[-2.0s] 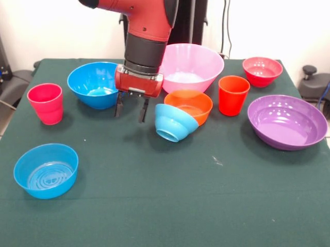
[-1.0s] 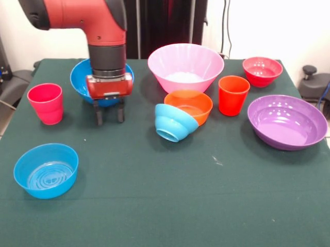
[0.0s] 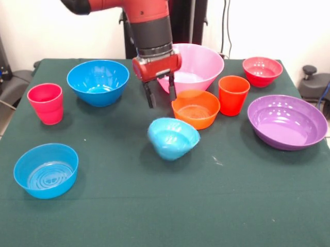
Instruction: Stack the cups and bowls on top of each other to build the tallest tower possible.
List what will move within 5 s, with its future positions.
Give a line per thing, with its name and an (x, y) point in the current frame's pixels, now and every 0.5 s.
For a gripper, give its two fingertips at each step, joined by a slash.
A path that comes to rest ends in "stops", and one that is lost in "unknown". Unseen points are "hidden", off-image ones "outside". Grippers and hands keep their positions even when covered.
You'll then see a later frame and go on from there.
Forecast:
orange bowl: (195, 109) (195, 109) (195, 109) (196, 109) (191, 103) (181, 99) (191, 107) (207, 122) stops
gripper: (173, 98)/(158, 103) (177, 91)/(162, 96) (182, 91)/(168, 97) (189, 98)/(177, 105) (184, 104)/(174, 111) (176, 104)/(166, 111) (172, 104)/(161, 110) (164, 102)/(151, 108) (165, 101)/(151, 107) (173, 101)/(159, 106) (185, 101)/(171, 107)

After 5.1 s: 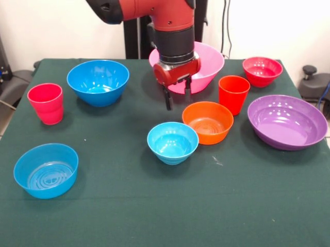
orange bowl: (207, 122) (207, 122) (207, 122) (206, 116) (197, 108) (189, 104) (187, 107) (187, 110) (186, 108) (190, 102) (201, 103)
gripper: (187, 101)/(174, 107) (199, 103)/(187, 110) (202, 104)/(189, 109) (186, 107)/(172, 112) (175, 115)/(160, 118) (170, 118)/(155, 120) (166, 116)/(150, 119) (175, 107)/(158, 110) (185, 110)/(169, 114) (191, 116)/(175, 120) (198, 116)/(182, 121)

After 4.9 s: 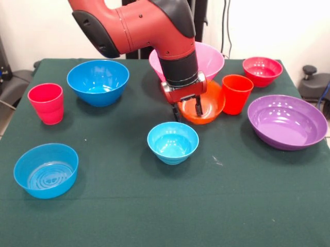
orange bowl: (201, 102) (199, 105) (199, 105) (201, 105) (214, 107) (216, 106) (208, 97) (198, 91) (208, 93) (223, 98) (220, 105)
orange-red cup: (236, 94) (235, 95) (235, 95) (236, 95) (241, 95) stops
gripper: (198, 116)/(182, 121) (199, 116)/(183, 121) (201, 117)/(185, 122) (199, 118)/(188, 121) (196, 118)/(196, 118) (197, 118)/(197, 118) (188, 107)/(188, 107) (176, 102)/(176, 102) (188, 106)/(188, 106) (208, 112)/(208, 112) (207, 121)/(207, 121)

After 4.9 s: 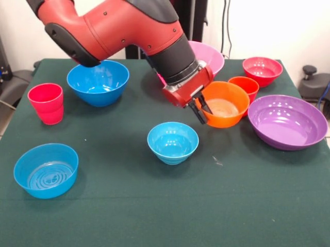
small light blue bowl: (173, 143) (173, 143) (173, 143) (173, 143) (173, 143) (174, 144) (174, 143) (168, 140) (164, 138) (164, 137) (171, 135)
orange bowl: (222, 104) (213, 108) (206, 110) (195, 117) (184, 130) (178, 136) (175, 133) (169, 129) (165, 127) (166, 125) (175, 124)
gripper: (210, 118)/(210, 118) (199, 123)/(199, 123) (192, 123)/(192, 123) (182, 129)/(182, 129) (174, 142)/(174, 142) (167, 151)/(167, 151) (162, 150)/(162, 150) (157, 146)/(157, 146) (152, 142)/(152, 142) (154, 141)/(154, 141) (164, 141)/(164, 141)

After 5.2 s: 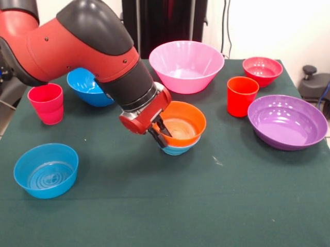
gripper: (169, 141)/(169, 141) (183, 134)/(172, 149) (184, 134)/(172, 148) (178, 124)/(167, 139) (161, 92)/(148, 107) (178, 105)/(165, 119) (217, 110)/(206, 124) (222, 105)/(212, 119) (226, 109)/(216, 122) (241, 108)/(232, 122) (260, 109)/(251, 123)

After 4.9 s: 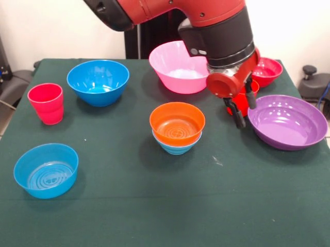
gripper: (253, 108)/(244, 122) (271, 110)/(263, 124) (281, 114)/(274, 127) (281, 134)/(273, 146) (263, 141)/(252, 152) (250, 143)/(239, 154) (244, 139)/(233, 151) (240, 136)/(229, 147) (240, 127)/(229, 138) (251, 123)/(240, 135) (264, 122)/(255, 135)

